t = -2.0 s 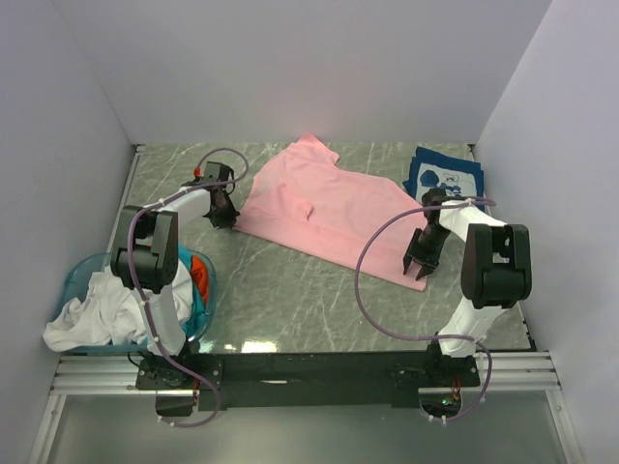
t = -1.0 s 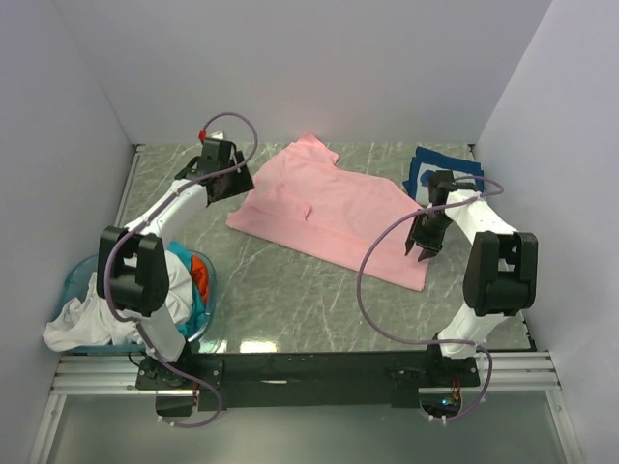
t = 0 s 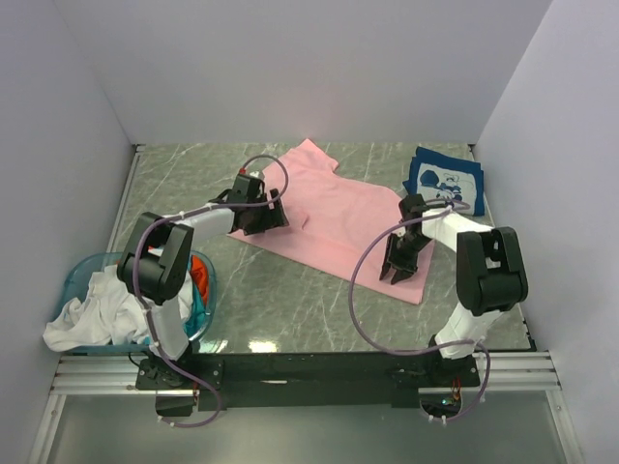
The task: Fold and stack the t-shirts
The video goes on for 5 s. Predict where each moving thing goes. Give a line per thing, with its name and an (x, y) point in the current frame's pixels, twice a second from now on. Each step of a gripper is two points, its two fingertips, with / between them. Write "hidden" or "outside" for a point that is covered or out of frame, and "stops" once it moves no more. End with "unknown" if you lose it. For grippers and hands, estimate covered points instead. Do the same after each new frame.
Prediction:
pink t-shirt: (332, 221) (330, 243) (329, 247) (329, 247) (328, 253) (327, 262) stops
robot's left gripper: (264, 229)/(287, 223) (256, 254)/(280, 247) (247, 264)/(272, 257) (265, 247)/(289, 241) (260, 262)/(284, 255) (254, 275)/(279, 268) (256, 241)/(282, 234) (265, 227)/(290, 221) (271, 233)/(295, 226) (271, 237)/(295, 230) (268, 246)/(292, 241)
robot's right gripper: (381, 279)/(391, 283) (385, 303)/(395, 307) (386, 307)/(397, 312) (387, 297)/(398, 302) (389, 311)/(400, 316) (390, 318)/(401, 323) (424, 253)/(435, 260) (433, 252)/(440, 257) (426, 251)/(432, 256) (428, 255)/(429, 255) (435, 241)/(435, 241)

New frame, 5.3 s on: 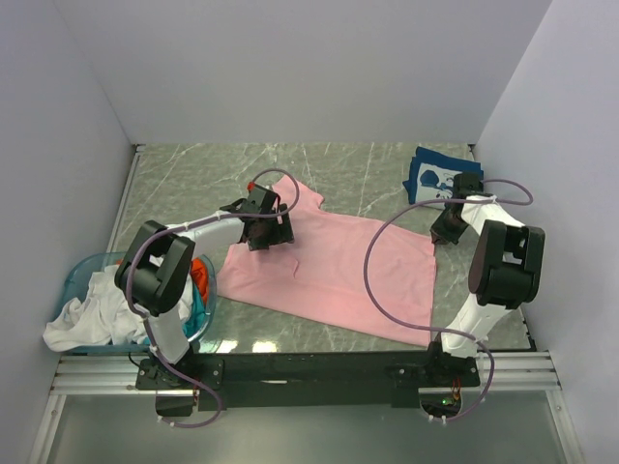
robot's left gripper: (268, 246)/(292, 241) (267, 245)/(292, 240) (266, 173)/(288, 168) (270, 181)/(290, 180) (278, 173)/(294, 173) (281, 173)/(295, 174) (282, 177)/(294, 177) (284, 175)/(292, 175) (288, 176)/(292, 176) (288, 175)/(288, 175) (289, 171)/(289, 171)

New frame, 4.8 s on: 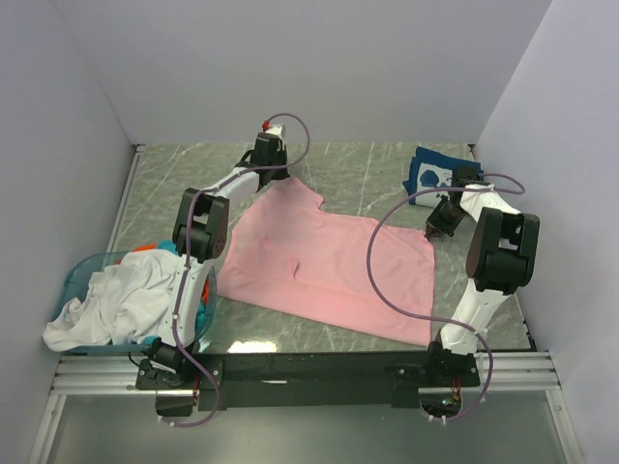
pink t-shirt: (328, 263) (328, 263) (328, 263) (328, 263) (328, 263) (328, 263) (327, 250) (326, 240) (324, 250) (324, 261) (324, 263)
robot's left gripper: (288, 172)/(288, 172) (286, 172)/(292, 171) (286, 173)/(295, 174) (283, 176)/(293, 177) (286, 176)/(292, 178) (290, 177)/(290, 177) (282, 163)/(282, 163) (278, 143)/(278, 143) (269, 176)/(269, 176) (258, 206)/(258, 206) (248, 221)/(248, 221)
robot's right gripper: (427, 236)/(427, 236) (427, 237)/(427, 237) (426, 237)/(426, 237) (425, 236)/(425, 236) (424, 236)/(424, 236) (426, 237)/(426, 237) (434, 218)/(434, 218) (437, 207)/(437, 207) (435, 232)/(435, 232) (432, 254)/(432, 254) (431, 265)/(431, 265)

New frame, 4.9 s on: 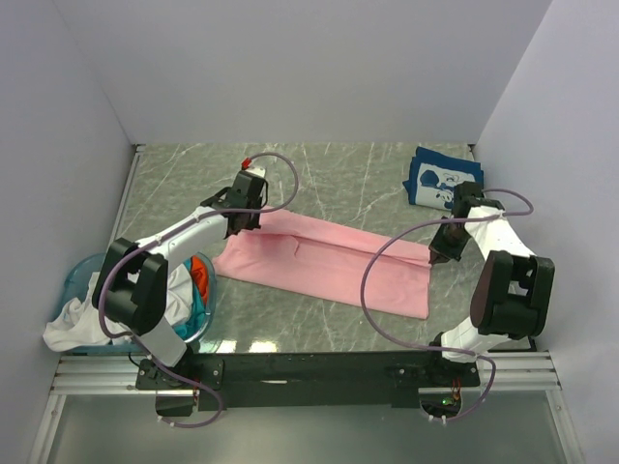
robot's left gripper: (249, 220)/(249, 220) (247, 227)/(247, 227) (242, 230)/(251, 230) (265, 209)/(280, 208) (290, 214)/(303, 212) (293, 219)/(306, 217) (289, 231)/(302, 228) (285, 235)/(297, 232) (283, 249)/(295, 247) (289, 221)/(298, 220) (286, 237)/(292, 237)
robot's right gripper: (431, 263)/(431, 263) (430, 278)/(430, 278) (422, 281)/(431, 284) (406, 256)/(415, 259) (400, 265)/(408, 268) (397, 277)/(405, 279) (396, 284)/(404, 286) stops

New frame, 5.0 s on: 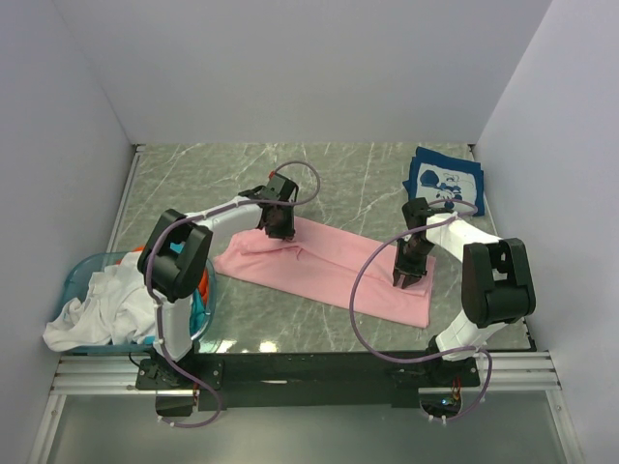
pink t-shirt: (325, 269) (325, 268) (325, 267) (325, 267) (325, 268) (325, 269) (325, 270) (325, 268) (325, 257) (321, 258) (318, 254)
robot's left gripper: (286, 237)/(292, 237) (289, 241)/(289, 241) (291, 251)/(294, 250) (287, 245)/(303, 242) (291, 252)/(306, 249) (297, 257)/(312, 254) (290, 242)/(306, 237) (266, 241)/(282, 235) (272, 206)/(288, 203) (279, 195)/(295, 193) (275, 167)/(293, 163)
robot's right gripper: (394, 284)/(402, 286) (394, 284)/(401, 286) (393, 285)/(400, 287) (393, 286)/(400, 288) (393, 286)/(400, 288) (393, 286)/(400, 288) (393, 271)/(400, 273) (392, 275)/(399, 277) (387, 281)/(395, 283) (367, 294)/(375, 296) (377, 294)/(386, 294)

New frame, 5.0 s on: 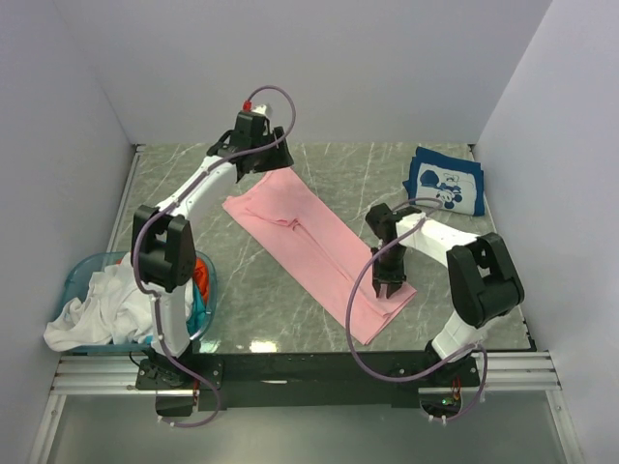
pink t-shirt: (318, 254) (319, 253) (314, 254) (306, 249) stops
robot's left gripper: (275, 167)/(293, 163) (278, 213)/(294, 208) (283, 206)/(298, 203) (297, 195)/(311, 193) (302, 186)/(316, 183) (281, 179)/(298, 177) (253, 276)/(272, 277) (254, 302)/(274, 300) (253, 325)/(269, 323) (257, 330)/(271, 328) (264, 331)/(269, 330)
robot's right gripper: (378, 296)/(387, 296) (379, 309)/(387, 310) (355, 323)/(364, 323) (304, 329)/(312, 329) (310, 316)/(324, 316) (343, 323)/(360, 322) (339, 322)/(355, 320) (342, 328)/(353, 327) (343, 329)/(348, 329) stops

